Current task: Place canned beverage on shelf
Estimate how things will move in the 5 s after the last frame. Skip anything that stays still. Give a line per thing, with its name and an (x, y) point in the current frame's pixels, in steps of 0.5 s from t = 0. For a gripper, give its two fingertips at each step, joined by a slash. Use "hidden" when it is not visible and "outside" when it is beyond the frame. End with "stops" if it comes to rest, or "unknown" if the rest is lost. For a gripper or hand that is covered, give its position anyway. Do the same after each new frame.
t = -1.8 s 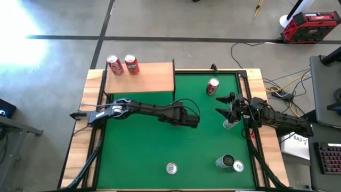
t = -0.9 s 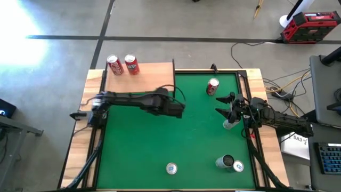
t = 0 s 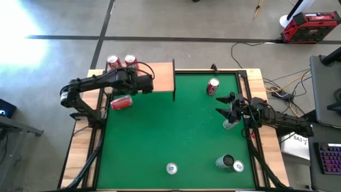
red soda can: (121, 103) (121, 103) (121, 103) (121, 103) (121, 103) (121, 103) (121, 103) (121, 103) (121, 103) hidden (125, 109)
robot's left gripper: (131, 90)/(143, 89) (128, 98)/(140, 98) (119, 100)/(129, 105) (117, 100)/(124, 108) (118, 99)/(125, 106) (119, 100)/(124, 108) (118, 99)/(123, 107) (117, 99)/(123, 106) (117, 99)/(123, 106) (119, 100)/(124, 107) (122, 105)/(126, 112)

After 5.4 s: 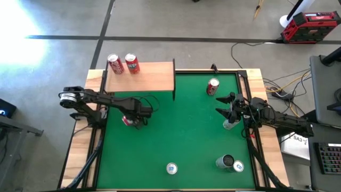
red soda can: (132, 118) (149, 129) (144, 136) (146, 137) (145, 135) (142, 139) (139, 145) (135, 155) (135, 157) stops
robot's left gripper: (130, 115)/(135, 121) (144, 125)/(152, 129) (140, 133)/(147, 139) (142, 134)/(150, 139) (142, 132)/(149, 138) (136, 136)/(145, 141) (134, 140)/(143, 145) (130, 156)/(140, 159) stops

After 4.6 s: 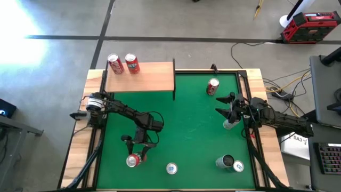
robot's left gripper: (131, 158)/(141, 161) (132, 157)/(142, 160) (133, 157)/(144, 159) (134, 155)/(145, 158) (134, 154)/(147, 156) (134, 146)/(147, 149) (132, 148)/(147, 149) (128, 154)/(144, 148) (132, 169)/(143, 155) (132, 165)/(142, 152) (133, 162)/(141, 151)

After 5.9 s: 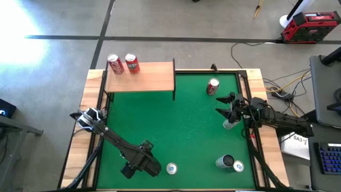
robot's left gripper: (133, 164)/(142, 153) (134, 163)/(142, 153) (138, 154)/(148, 152) (141, 137)/(150, 141) (147, 128)/(155, 134) (146, 128)/(154, 135) (144, 130)/(153, 135) (143, 130)/(155, 135) (138, 136)/(152, 131) (143, 140)/(152, 130) (143, 137)/(150, 131)

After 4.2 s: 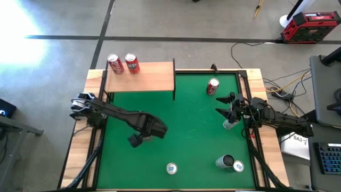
robot's left gripper: (143, 139)/(154, 130) (142, 139)/(150, 130) (143, 134)/(152, 130) (144, 130)/(154, 131) (146, 130)/(156, 132) (146, 131)/(156, 132) (145, 132)/(155, 132) (145, 133)/(156, 133) (145, 133)/(159, 132) (144, 136)/(158, 136) (145, 131)/(159, 132)

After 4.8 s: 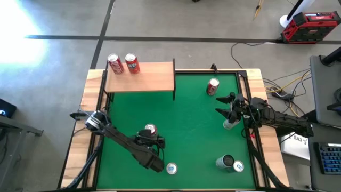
red soda can: (151, 132) (151, 132) (148, 124) (145, 115) (141, 105) (134, 90) (130, 87) (129, 82) (131, 78) stops
robot's left gripper: (144, 133)/(158, 134) (146, 131)/(160, 131) (147, 129)/(157, 129) (147, 129)/(157, 129) (139, 108)/(150, 110) (129, 86)/(139, 87) (125, 84)/(137, 84) (123, 79)/(134, 79) (127, 76)/(137, 75) stops

